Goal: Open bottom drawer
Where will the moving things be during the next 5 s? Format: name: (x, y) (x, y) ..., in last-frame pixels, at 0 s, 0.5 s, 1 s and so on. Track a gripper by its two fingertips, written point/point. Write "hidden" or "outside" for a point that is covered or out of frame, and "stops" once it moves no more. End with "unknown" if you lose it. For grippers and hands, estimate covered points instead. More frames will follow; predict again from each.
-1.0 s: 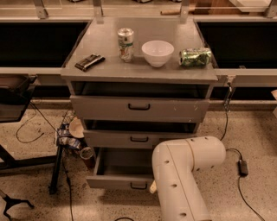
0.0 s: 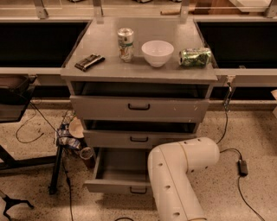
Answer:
gray drawer with black handle: (138, 171) (138, 172) (138, 173) (138, 173) (138, 174) (138, 176) (138, 177) (138, 178) stops
robot gripper with yellow fingertips: (156, 197)/(165, 185) (157, 199)/(166, 187) (158, 202)/(168, 189) (158, 203)/(168, 189) (158, 206)/(168, 190) (158, 211)/(169, 193) (160, 214)/(171, 195) (161, 216)/(173, 197) (162, 217)/(174, 199) (163, 218)/(176, 201) (165, 219)/(182, 205)

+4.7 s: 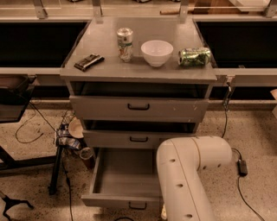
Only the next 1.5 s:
robot gripper with yellow fingertips: (163, 218)/(177, 201) (166, 219)/(184, 206) (168, 219)/(192, 212) (170, 219)/(197, 215)

